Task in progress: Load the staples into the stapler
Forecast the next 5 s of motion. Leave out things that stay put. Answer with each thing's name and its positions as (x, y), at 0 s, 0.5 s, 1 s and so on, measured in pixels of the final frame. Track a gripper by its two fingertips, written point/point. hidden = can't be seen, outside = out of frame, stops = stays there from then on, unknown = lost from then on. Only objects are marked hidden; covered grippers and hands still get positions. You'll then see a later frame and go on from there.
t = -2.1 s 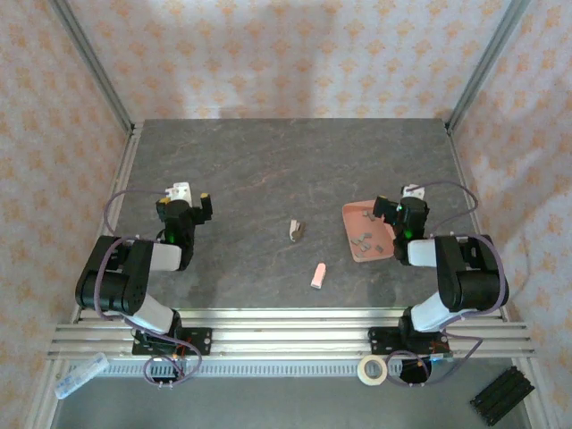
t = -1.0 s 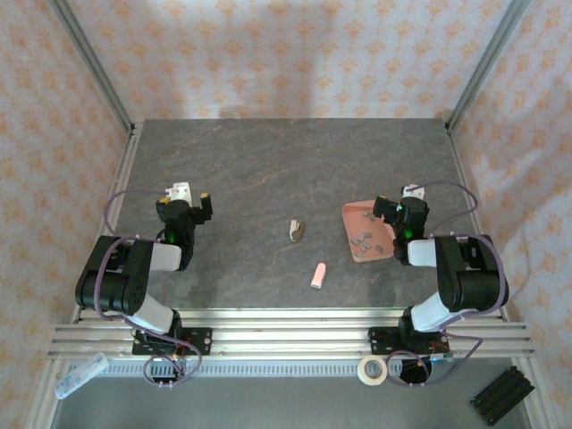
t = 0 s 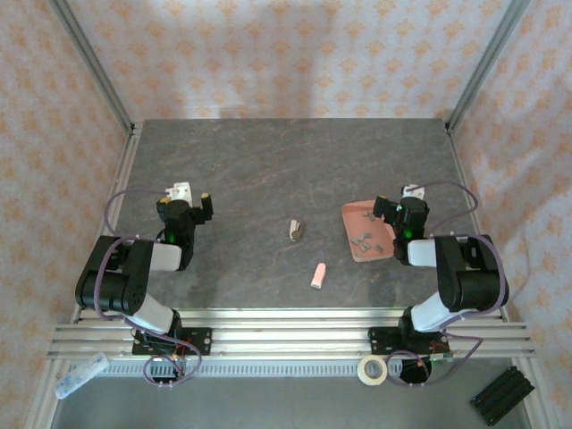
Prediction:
pink stapler: (318, 275) (318, 275) (318, 275) (318, 275) (318, 275) (318, 275) (322, 273) (324, 252) (316, 248) stops
robot's left gripper: (171, 199)/(202, 195) (184, 167)/(211, 167) (236, 197)/(256, 200) (239, 210)/(258, 211) (237, 218)/(256, 219) (239, 219)/(258, 220) (246, 219)/(264, 220) (284, 219)/(293, 218) (301, 231)/(309, 231) (304, 236)/(312, 236) (299, 239)/(307, 240)
robot's right gripper: (385, 198)/(414, 205) (391, 166)/(421, 176) (340, 216)/(372, 225) (310, 260)/(334, 265) (314, 266)/(329, 268) (317, 265)/(327, 267) (323, 261)/(327, 262) (325, 244)/(328, 241) (315, 241)/(318, 238) stops

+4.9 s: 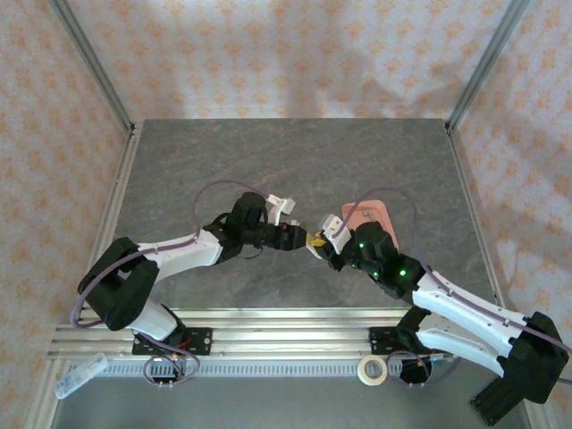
pink stapler: (315, 246) (314, 234) (312, 236) (310, 237) (309, 229) (313, 219) (316, 211) (315, 214) (314, 217) (310, 216) (285, 219)
robot's left gripper: (303, 237)/(311, 239) (288, 245)/(298, 247) (293, 224)/(303, 229) (295, 226)/(304, 231) (293, 225)/(303, 230) (298, 225)/(307, 231) (291, 226)/(300, 239) (309, 214)/(316, 236) (324, 210)/(326, 229) (326, 216)/(327, 223) (287, 207)/(293, 209)
robot's right gripper: (314, 240)/(316, 237) (317, 228)/(319, 225) (313, 229)/(315, 226) (308, 231)/(310, 228) (304, 216)/(306, 213) (301, 199)/(303, 196) (313, 197)/(315, 194) (308, 204)/(309, 201) (307, 210)/(307, 207) (307, 210)/(309, 203) (322, 189)/(338, 183)

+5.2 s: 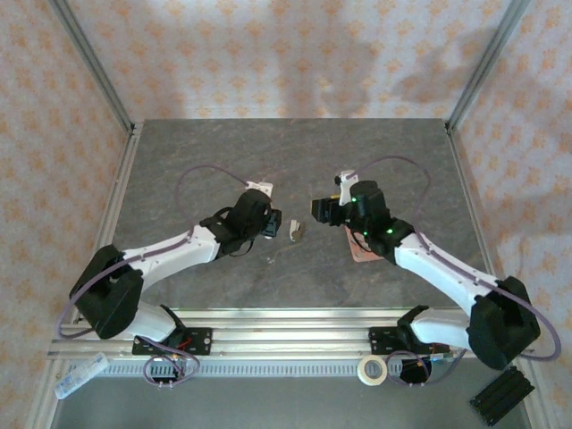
brown and white stapler: (296, 231) (296, 231) (296, 231) (296, 231) (296, 231) (296, 231) hidden hidden (307, 225) stops
robot's left gripper: (269, 213)/(277, 214) (263, 220)/(270, 220) (261, 222)/(274, 222) (253, 210)/(274, 208) (240, 216)/(261, 212) (239, 215)/(260, 211) (245, 213)/(265, 210) (280, 205)/(297, 205) (297, 204)/(309, 206) (302, 209)/(311, 211) (308, 210)/(311, 211)
robot's right gripper: (315, 202)/(331, 199) (308, 208)/(325, 207) (306, 209)/(324, 208) (301, 209)/(321, 213) (290, 232)/(312, 234) (292, 232)/(308, 232) (304, 230)/(313, 229) (312, 227)/(318, 223) (305, 221)/(310, 216) stops

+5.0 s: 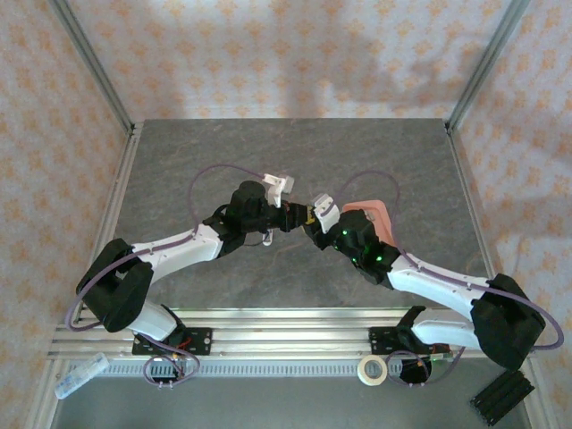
brown and white stapler: (307, 223) (305, 226) (299, 231) (297, 235) (296, 237) (296, 234) (297, 234) (299, 231) (298, 224) (297, 220) (292, 227)
robot's left gripper: (308, 210)/(311, 211) (302, 216)/(305, 219) (296, 227)/(299, 231) (294, 230)/(296, 234) (295, 229)/(297, 233) (296, 223)/(298, 227) (300, 227)/(301, 233) (303, 228)/(304, 233) (286, 209)/(297, 228) (240, 206)/(262, 211) (233, 207)/(255, 208)
robot's right gripper: (305, 217)/(311, 212) (323, 214)/(341, 208) (320, 227)/(337, 225) (303, 234)/(318, 234) (305, 241)/(320, 245) (314, 230)/(330, 225) (312, 242)/(321, 222) (298, 249)/(301, 232) (303, 231)/(306, 226) (293, 222)/(299, 221) (290, 233)/(297, 234)

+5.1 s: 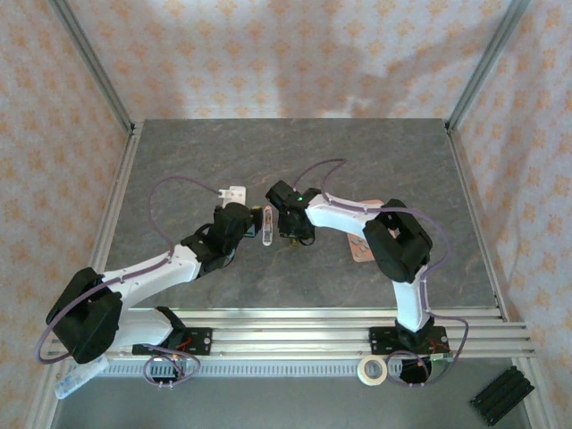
pink tray: (370, 231) (370, 231) (370, 231) (370, 231) (370, 231) (366, 230) (357, 229) (348, 228) stops
grey staple strip: hidden hidden hidden hidden hidden (376, 248) (368, 247) (361, 245) stops
robot's right gripper: (288, 232)/(298, 233) (284, 229)/(298, 231) (287, 230)/(297, 231) (287, 230)/(297, 230) (285, 228)/(299, 227) (302, 215)/(324, 215) (336, 223)/(358, 227) (311, 224)/(331, 228) (322, 209)/(339, 215) (347, 222)/(356, 235) (350, 227)/(355, 238)

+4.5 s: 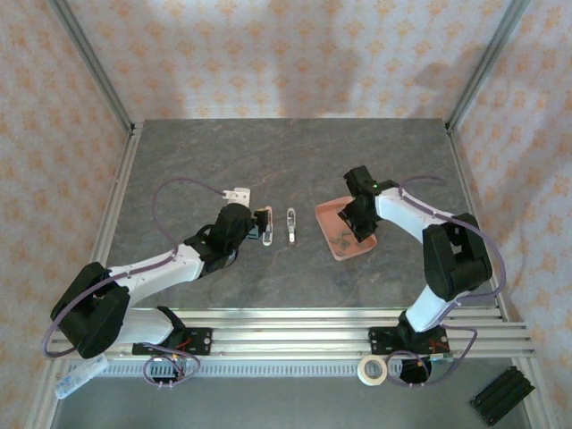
grey staple strip: (359, 245) (359, 245) (355, 241) (352, 237) (343, 238) (327, 246) (311, 254) (302, 260) stops
robot's left gripper: (240, 208)/(261, 211) (241, 208)/(262, 211) (241, 208)/(262, 211) (241, 208)/(262, 211) (240, 209)/(261, 211) (239, 211)/(260, 213) (225, 216)/(246, 214) (222, 214)/(243, 212) (224, 216)/(244, 214) stops
robot's right gripper: (346, 222)/(356, 235) (350, 227)/(355, 238) (348, 226)/(352, 236) (347, 229)/(350, 235) (350, 229)/(352, 233) (350, 223)/(352, 226) (312, 233)/(315, 234) (303, 259)/(306, 259) (302, 258)/(312, 258) (322, 247)/(334, 249) (329, 239)/(342, 243)

